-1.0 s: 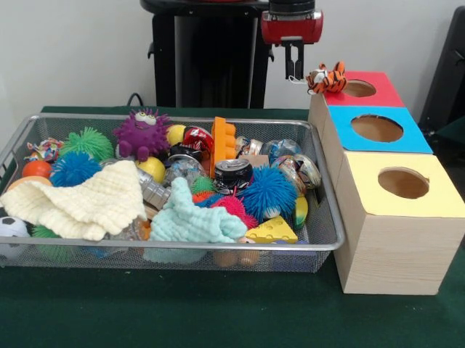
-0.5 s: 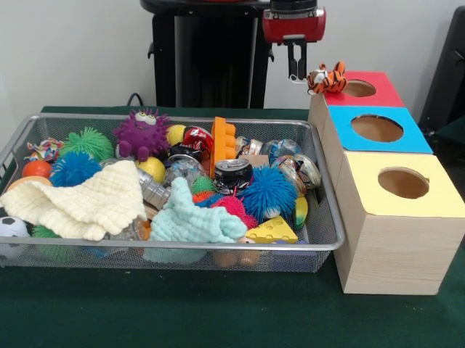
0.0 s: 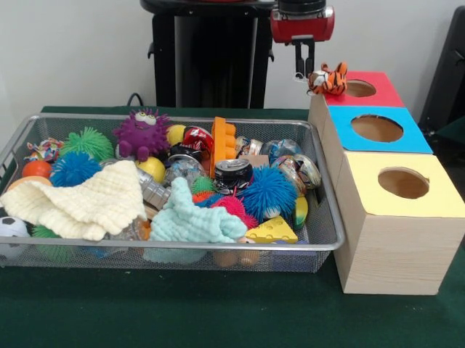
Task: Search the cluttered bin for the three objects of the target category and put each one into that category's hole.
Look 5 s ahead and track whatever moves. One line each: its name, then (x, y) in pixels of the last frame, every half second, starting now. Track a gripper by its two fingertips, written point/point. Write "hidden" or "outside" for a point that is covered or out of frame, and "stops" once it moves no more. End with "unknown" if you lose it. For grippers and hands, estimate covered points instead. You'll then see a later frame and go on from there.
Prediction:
orange striped plush tiger: (328, 80) (328, 86) (332, 86) (286, 128) stops
gripper: (302, 78)/(302, 78) (307, 83)/(307, 83) (321, 83)/(321, 83) (332, 81)/(332, 81) (333, 77)/(333, 77) (323, 66)/(323, 66) (297, 53)/(297, 53) (303, 45)/(303, 45) (314, 50)/(314, 50) (303, 62)/(303, 62) (268, 75)/(268, 75)

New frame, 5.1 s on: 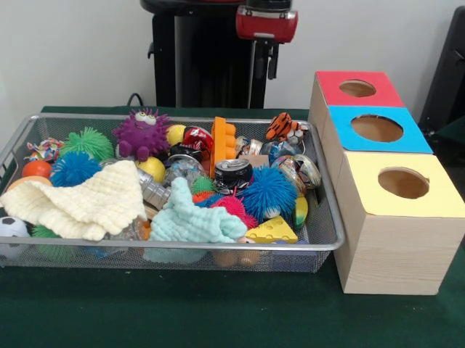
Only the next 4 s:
gripper: (263, 79)/(256, 78) (276, 82)/(254, 80) (295, 84)/(275, 84) (304, 84)/(284, 83) (294, 68)/(275, 64) (286, 56)/(269, 51) (289, 59)/(272, 54) (293, 60)/(275, 55) (299, 63)/(280, 59)

